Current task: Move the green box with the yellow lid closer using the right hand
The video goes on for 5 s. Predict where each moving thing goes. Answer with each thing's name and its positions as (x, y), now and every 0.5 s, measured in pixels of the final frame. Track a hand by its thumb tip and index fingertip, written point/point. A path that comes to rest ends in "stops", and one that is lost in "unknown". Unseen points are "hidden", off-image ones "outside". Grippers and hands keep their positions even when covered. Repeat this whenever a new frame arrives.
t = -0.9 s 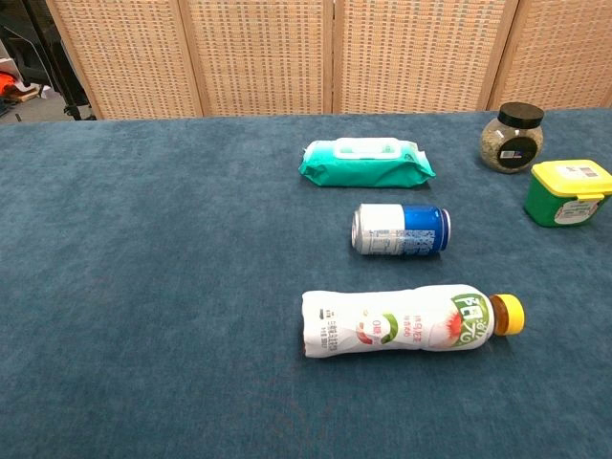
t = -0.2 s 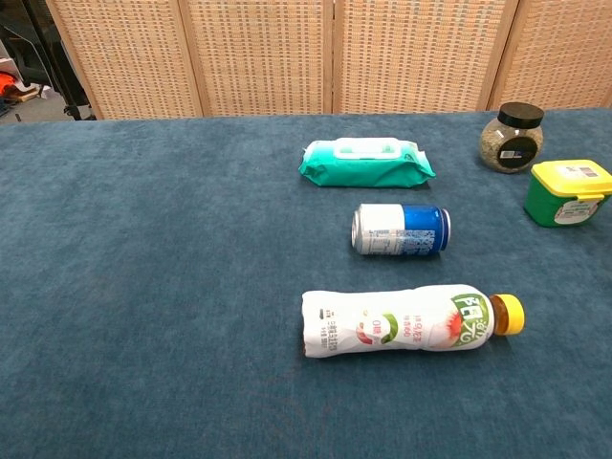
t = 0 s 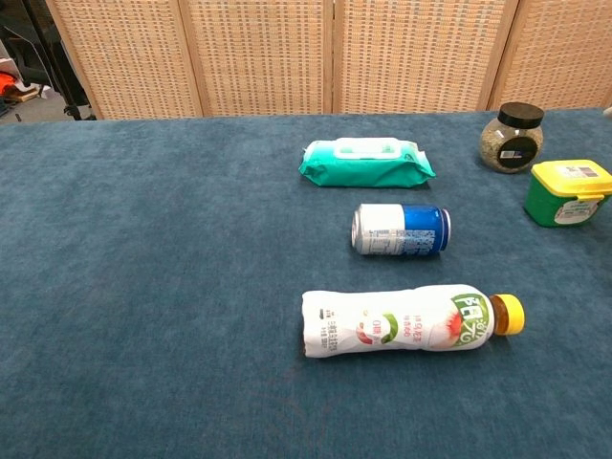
green box with yellow lid: (569, 193) (569, 193) (568, 190) (575, 190) (610, 237) (600, 245) (600, 243) (597, 238) (601, 230) hidden hidden
right robot hand: (610, 184)/(603, 113) (596, 206)/(563, 133) (577, 210)/(540, 155) (576, 203)/(547, 159) (610, 249)/(578, 199) (610, 258)/(570, 189) (610, 260)/(572, 184) (604, 261)/(563, 205) (610, 253)/(567, 203) outside (610, 280)/(603, 238)

